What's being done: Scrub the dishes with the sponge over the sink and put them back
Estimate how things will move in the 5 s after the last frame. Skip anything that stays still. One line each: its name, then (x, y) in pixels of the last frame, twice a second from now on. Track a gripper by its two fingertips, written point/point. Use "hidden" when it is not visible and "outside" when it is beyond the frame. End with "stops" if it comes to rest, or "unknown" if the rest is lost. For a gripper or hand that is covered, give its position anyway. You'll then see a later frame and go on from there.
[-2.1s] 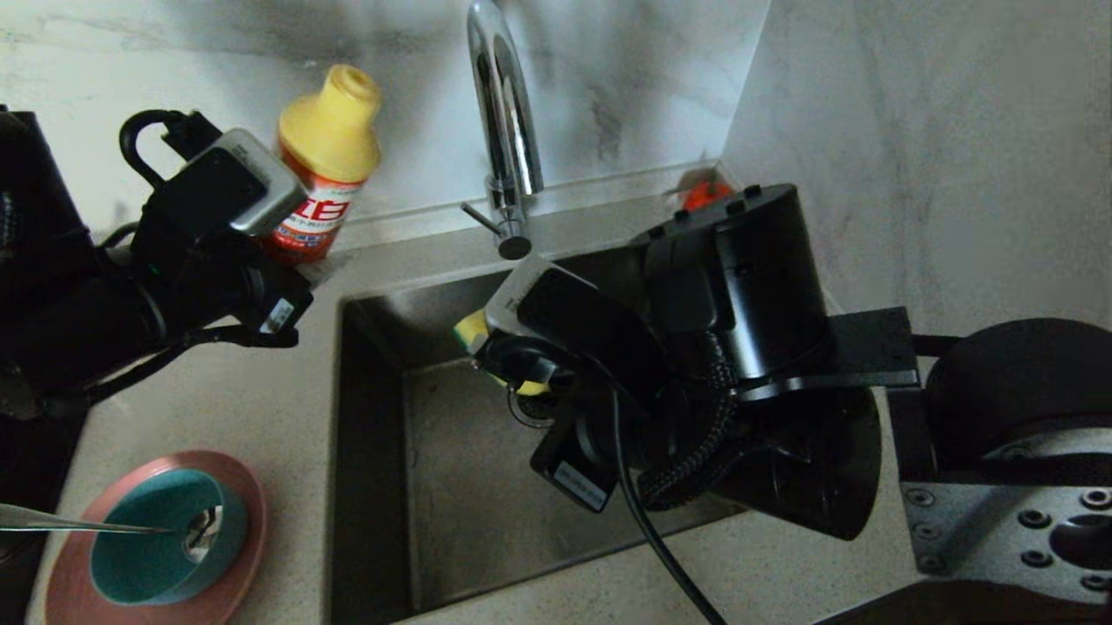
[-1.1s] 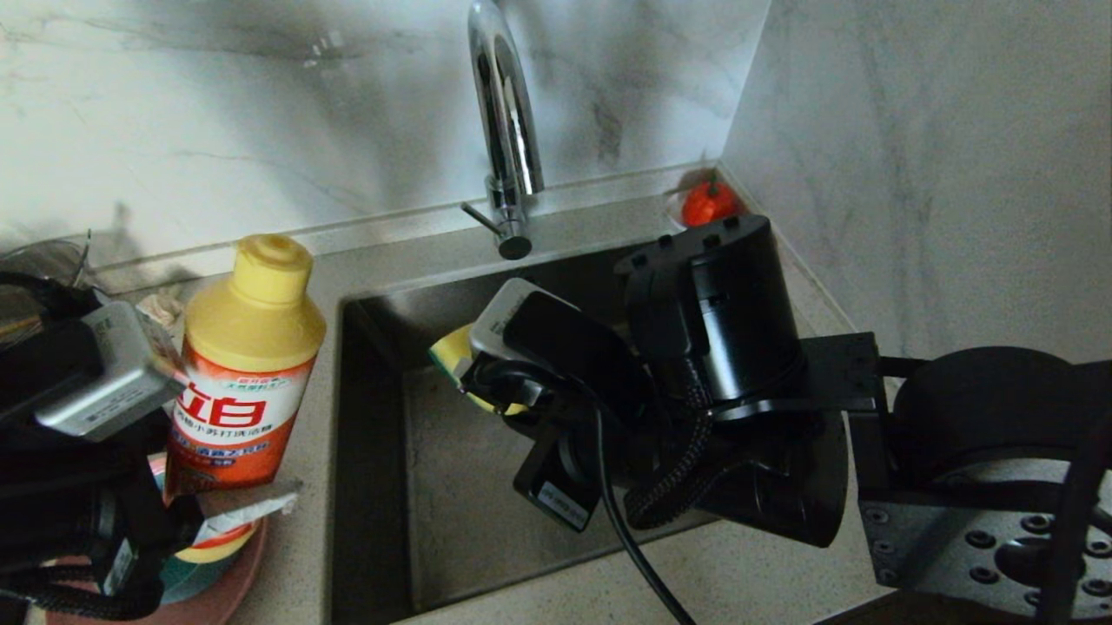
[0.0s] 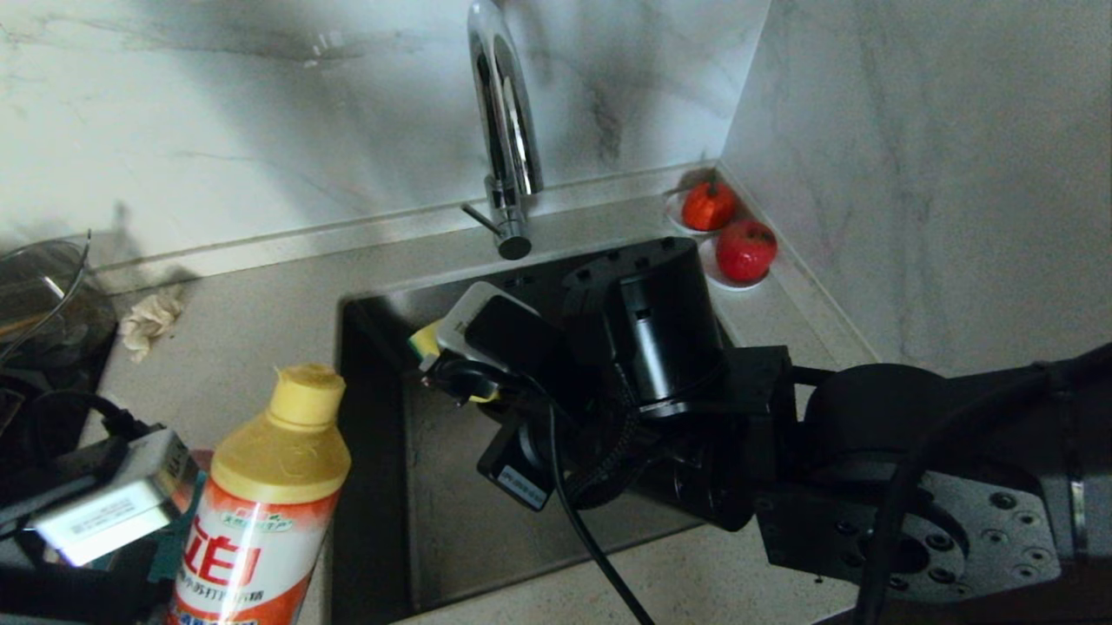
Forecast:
yellow and orange dish soap bottle: (247, 564) (268, 592) (281, 585) (293, 575) (303, 570) (313, 566) (322, 546) (331, 529) (341, 520) (322, 521) (320, 518)
yellow and green sponge: (455, 358) (454, 348) (450, 349) (446, 350) (445, 351) (445, 351) (435, 351) (431, 356) (434, 366) stops
robot's left gripper: outside outside outside outside outside outside outside (343, 623)/outside (354, 595)/outside (330, 595)/outside (323, 603)/outside
robot's right gripper: (487, 398)/(489, 396) (484, 389)/(486, 386) (485, 385)/(487, 382) (475, 387)/(477, 385) (479, 381)/(481, 379) (480, 385)/(482, 383) (467, 388)/(469, 386) (456, 395)/(458, 392) (458, 404)/(460, 402) stops

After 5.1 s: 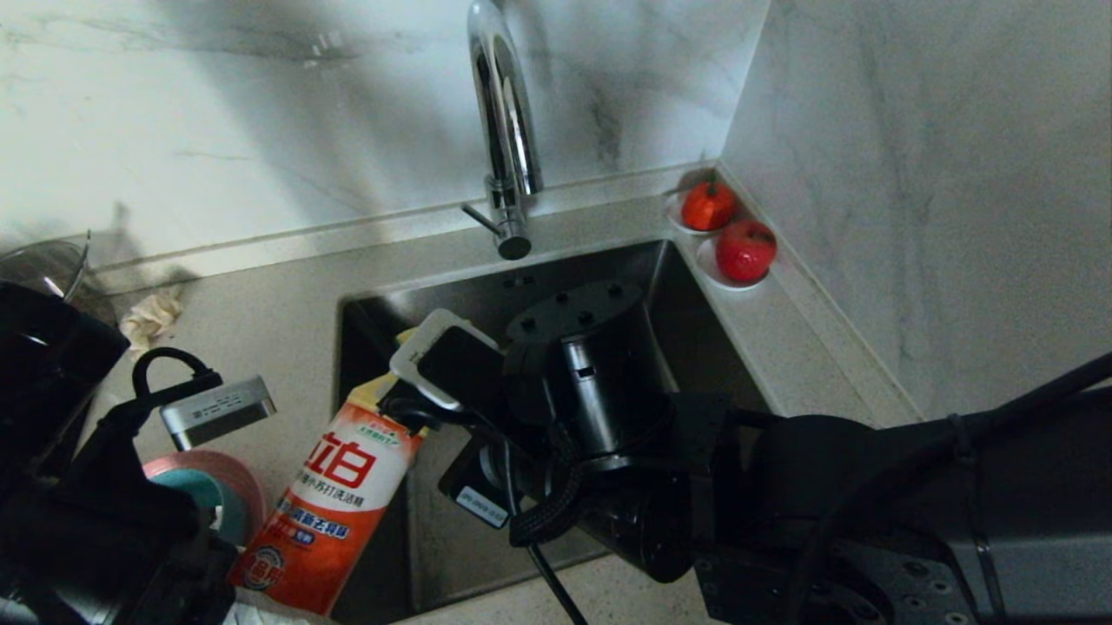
yellow and orange dish soap bottle: (320, 517) (315, 504) (299, 493) (295, 500) (283, 498) (280, 496) (277, 494) (276, 491) (296, 490) (317, 490) (285, 418)
yellow and green sponge: (441, 365) (446, 365) (441, 368) (445, 360) (445, 365) (448, 364) (452, 363) (456, 363) (466, 358) (475, 353) (495, 343)
robot's left gripper: (323, 603)/outside (323, 577)/(343, 605) (310, 583)/(326, 606) (301, 596)/(316, 619) (293, 595)/(311, 611) (287, 605)/(305, 620) (283, 606)/(303, 616) (275, 585)/(300, 592) (290, 591)/(314, 601) (337, 518)/(364, 529) (321, 436)/(350, 439)
robot's right gripper: (463, 406)/(465, 404) (464, 408)/(466, 406) (463, 414)/(465, 412) (467, 403)/(469, 401) (472, 409)/(474, 406) (478, 404)/(480, 402) (478, 407)/(480, 405) (479, 407)/(481, 405) (480, 405)/(481, 402) (490, 397)/(492, 395) (496, 397)/(498, 395)

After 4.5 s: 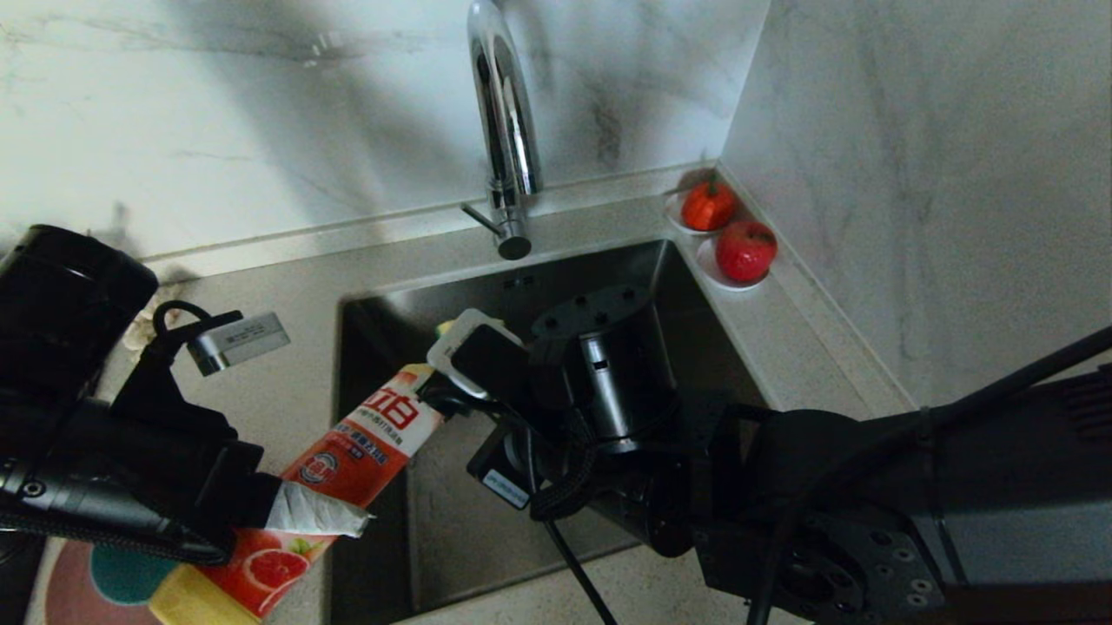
yellow and orange dish soap bottle: (318, 490) (282, 413) (247, 336) (208, 259) (125, 197) (80, 186) (83, 200) (118, 204) (153, 208) (168, 212) (184, 215)
yellow and green sponge: (476, 352) (497, 342) (518, 332) (539, 322) (565, 313) (592, 303) (603, 299) (602, 305) (601, 311) stops
robot's left gripper: (335, 515)/(362, 524) (321, 429)/(350, 431) (295, 376)/(332, 376) (209, 286)/(258, 275) (127, 239)/(185, 221) (74, 225)/(137, 204) (77, 244)/(139, 224) (115, 245)/(171, 230) (143, 233)/(193, 221) (180, 222)/(228, 215) (183, 228)/(229, 221)
robot's right gripper: (491, 397)/(493, 395) (497, 397)/(498, 395) (526, 380)/(528, 378) (558, 364)/(560, 362) (586, 353)/(588, 351) (609, 343)/(611, 341) (617, 343)/(619, 341) (615, 350)/(616, 348) (614, 353)/(616, 351) (617, 355)/(618, 353) (619, 362)/(620, 361)

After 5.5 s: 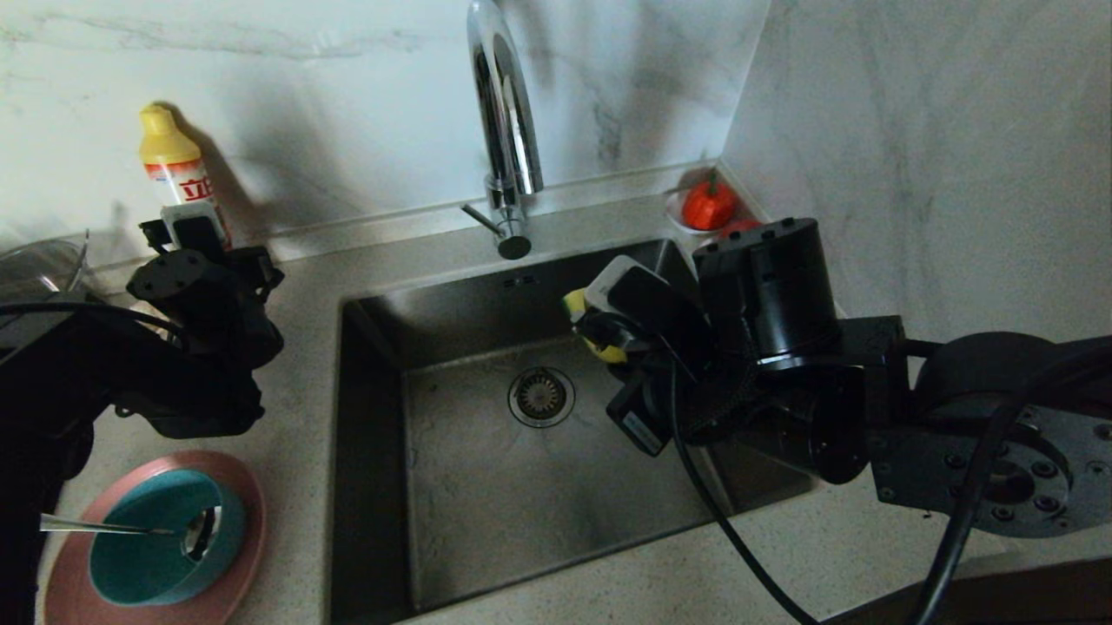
yellow and orange dish soap bottle: (198, 219) (192, 209) (183, 202) (188, 212) (181, 207) (183, 209) (189, 216) (183, 221) (172, 226) stops
yellow and green sponge: (603, 321) (603, 321) (604, 322) (606, 325) (607, 325) (609, 328) (611, 330) (615, 331) (616, 330) (621, 329) (633, 330)
robot's left gripper: (188, 243)/(232, 236) (185, 235)/(228, 227) (176, 225)/(219, 215) (185, 237)/(227, 226) (169, 225)/(211, 213) (175, 235)/(216, 223) (183, 243)/(223, 230) (168, 248)/(233, 227) (138, 236)/(222, 210) (83, 199)/(185, 168) outside/(102, 51)
robot's right gripper: (619, 363)/(620, 361) (618, 363)/(620, 361) (619, 364)/(621, 362) (622, 367)/(623, 365) (625, 371)/(626, 369) (625, 367)/(627, 365) (631, 376)/(633, 374) (632, 373)/(634, 371) (633, 373)/(635, 371) (636, 374)/(638, 372) (647, 377)/(648, 375)

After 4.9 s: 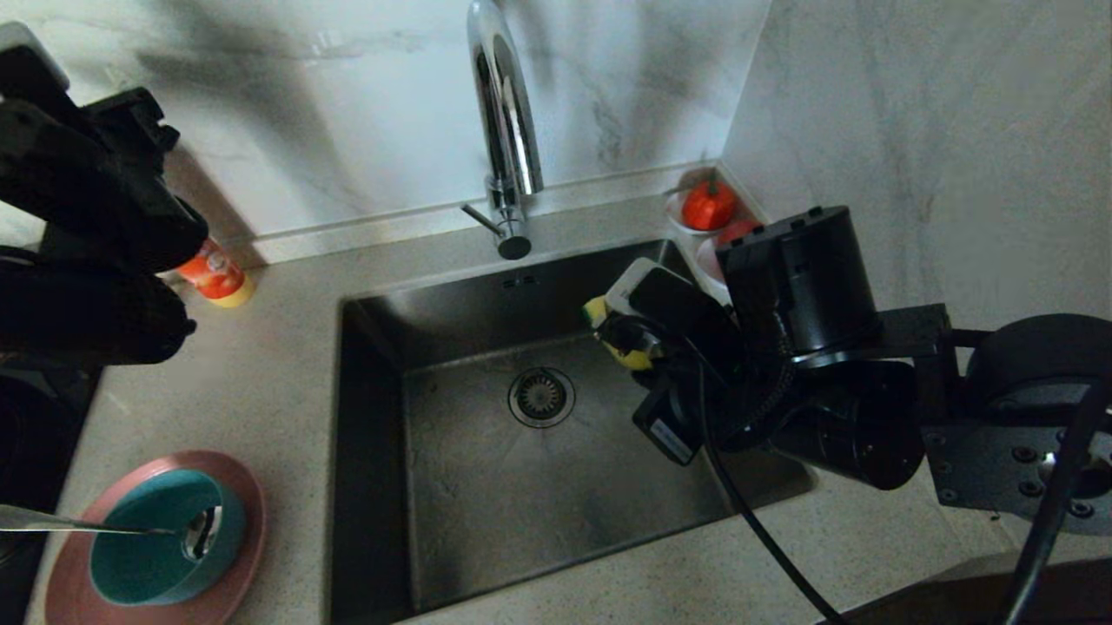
yellow and green sponge: (627, 328) (649, 335) (708, 322) (781, 317) (845, 360) (871, 388) (883, 405) (868, 405) (850, 406) (839, 406) (837, 406)
robot's left gripper: outside/(123, 83) outside (55, 30)/(72, 30) (100, 145)/(102, 146) (130, 285)/(132, 285) (211, 419)/(212, 419) (323, 387)/(324, 386) (390, 315)/(392, 314) (418, 258)/(419, 258) (439, 249)/(439, 248) (446, 220)/(447, 219)
robot's right gripper: (644, 371)/(646, 369) (662, 381)/(664, 379) (730, 364)/(732, 362) (807, 360)/(809, 357) (879, 407)/(881, 405) (925, 462)/(926, 459) (926, 467)/(928, 464) (902, 459)/(903, 456) (884, 460)/(886, 457) stops

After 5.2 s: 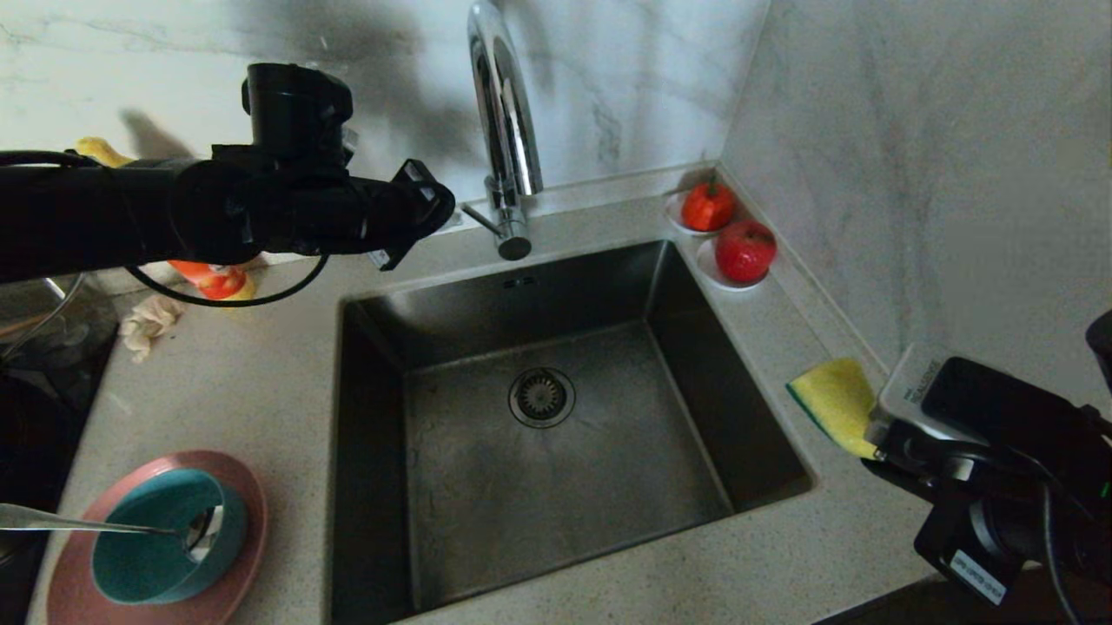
robot's left gripper: (455, 226)/(455, 225) (462, 219)/(463, 218) (447, 189)/(448, 188) (457, 200)/(458, 200) (464, 208)/(465, 207) (471, 205)/(472, 205) (472, 208)/(473, 208) (476, 215)/(476, 214) (476, 228)/(477, 227) (435, 172)/(436, 171) (314, 155)/(315, 154)

